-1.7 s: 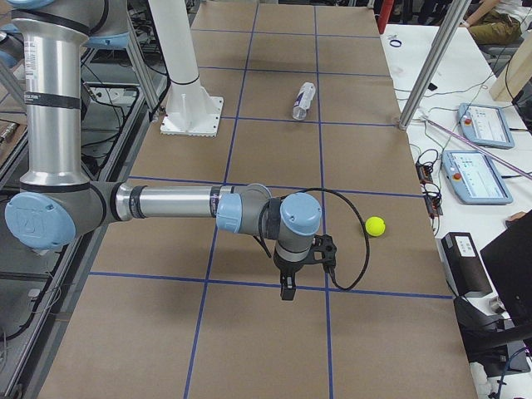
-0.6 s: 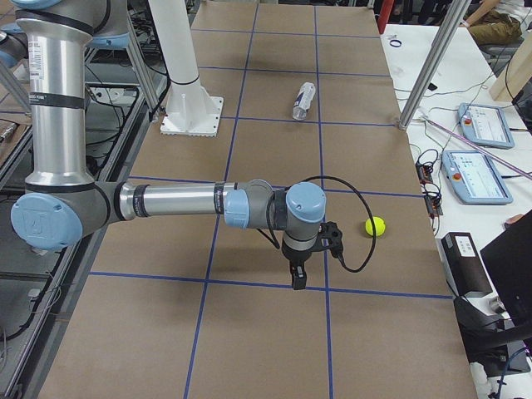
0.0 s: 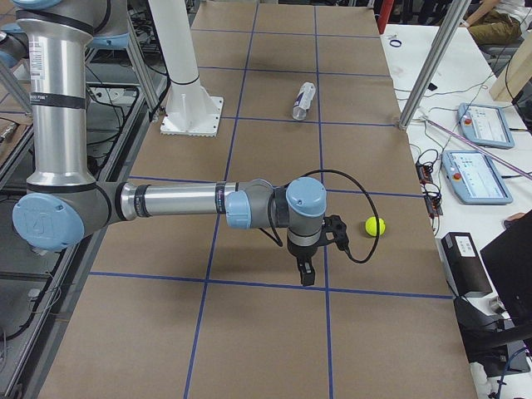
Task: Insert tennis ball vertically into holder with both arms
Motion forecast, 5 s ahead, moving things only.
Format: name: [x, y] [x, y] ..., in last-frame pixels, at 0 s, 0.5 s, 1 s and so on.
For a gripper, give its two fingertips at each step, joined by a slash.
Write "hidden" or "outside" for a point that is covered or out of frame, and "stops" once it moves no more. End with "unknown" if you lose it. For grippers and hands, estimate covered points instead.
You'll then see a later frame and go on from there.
robot's left gripper: outside outside outside/[321, 6] [339, 15]/[325, 20] [328, 46]/[311, 49] [315, 69]/[297, 71] [311, 85]/[292, 88] [313, 96]/[295, 99] [311, 101]/[294, 103] [311, 105]/[294, 107] [309, 109]/[292, 110]
robot's right gripper: [297, 253]/[305, 282] [301, 249]/[310, 277] [307, 242]/[318, 268] [308, 241]/[318, 267] [308, 241]/[318, 267] [306, 242]/[317, 269] stops

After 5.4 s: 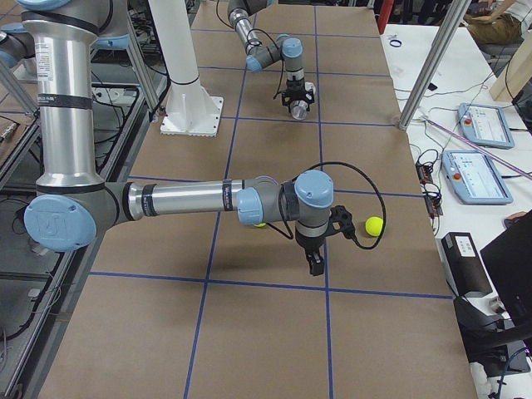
robot's left gripper: [308, 111]/[291, 113] [309, 114]/[291, 115] [308, 115]/[292, 116] [309, 114]/[294, 116] [315, 108]/[300, 111] [320, 99]/[304, 104] [325, 83]/[311, 87] [327, 72]/[314, 74] [319, 81]/[307, 81] [316, 88]/[304, 89] [316, 90]/[304, 91]

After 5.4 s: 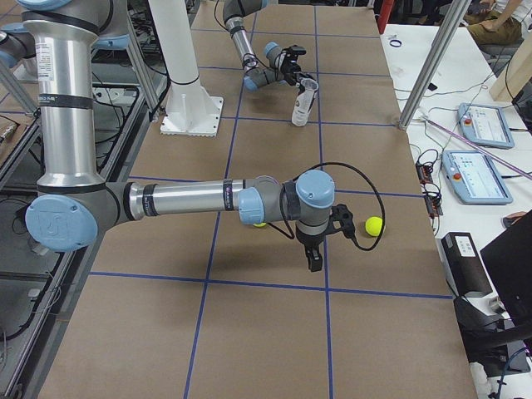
robot's left gripper: [316, 90]/[304, 91] [316, 89]/[303, 90] [316, 87]/[301, 90] [316, 87]/[300, 92] [312, 91]/[295, 96] stops
robot's right gripper: [305, 238]/[312, 266] [305, 233]/[311, 260] [305, 233]/[311, 260] [305, 233]/[311, 261] [305, 234]/[311, 261] [304, 234]/[310, 261] [304, 231]/[309, 257] [297, 216]/[299, 241] [272, 196]/[271, 217] [260, 200]/[258, 220] [262, 206]/[261, 226]

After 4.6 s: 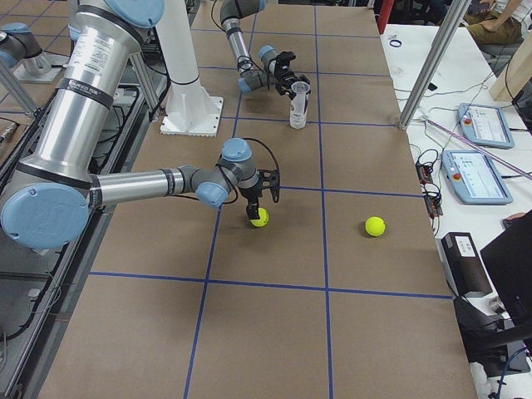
yellow tennis ball: [259, 218] [259, 218] [259, 218] [269, 200] [280, 165] [290, 122] [300, 79] [302, 71] [300, 75] [299, 78] hidden
robot's right gripper: [260, 201]/[258, 221] [262, 206]/[261, 226] [260, 210]/[259, 228] [264, 199]/[263, 213] [291, 154]/[290, 168] [297, 98]/[295, 110] [303, 67]/[300, 78] [306, 68]/[302, 78] [302, 74]/[298, 84] stops

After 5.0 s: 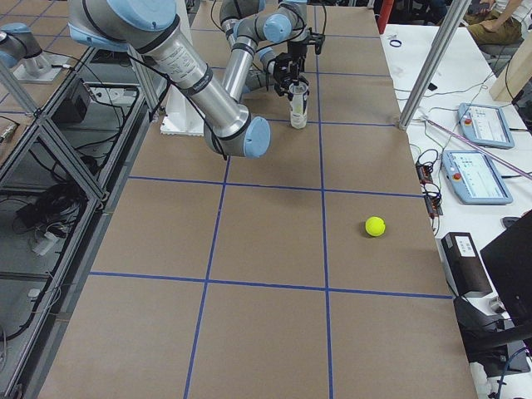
yellow tennis ball: [375, 226] [375, 226] [375, 226] [375, 226] [375, 226] [375, 226] [375, 226] [375, 226] [375, 226] [375, 226] [374, 213]
robot's right gripper: [302, 73]/[297, 86] [301, 73]/[297, 86] [307, 76]/[305, 89] [312, 80]/[311, 93] [322, 90]/[323, 104] [342, 121]/[347, 137] [369, 169]/[378, 188] [377, 202]/[387, 222] [377, 212]/[387, 232] [372, 214]/[382, 233] [371, 219]/[379, 235]

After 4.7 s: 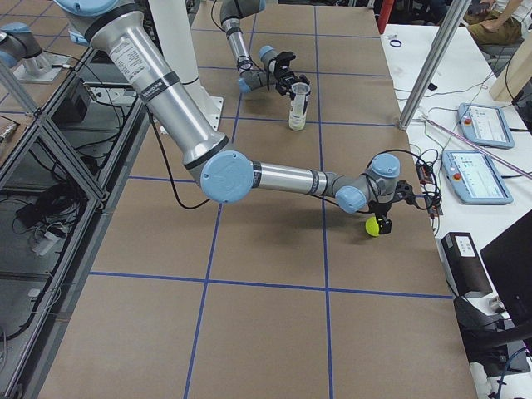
yellow tennis ball: [375, 226] [373, 205] [371, 183] [369, 162] [337, 126] [306, 93] [294, 85] [289, 81] [293, 84] [297, 86] [300, 88]
robot's right gripper: [371, 216]/[380, 235] [372, 220]/[379, 234] [377, 202]/[383, 216] [368, 159]/[371, 173] [336, 110]/[335, 124] [302, 88]/[300, 101] [289, 78]/[286, 90] [293, 75]/[290, 86] [296, 77]/[294, 88] stops

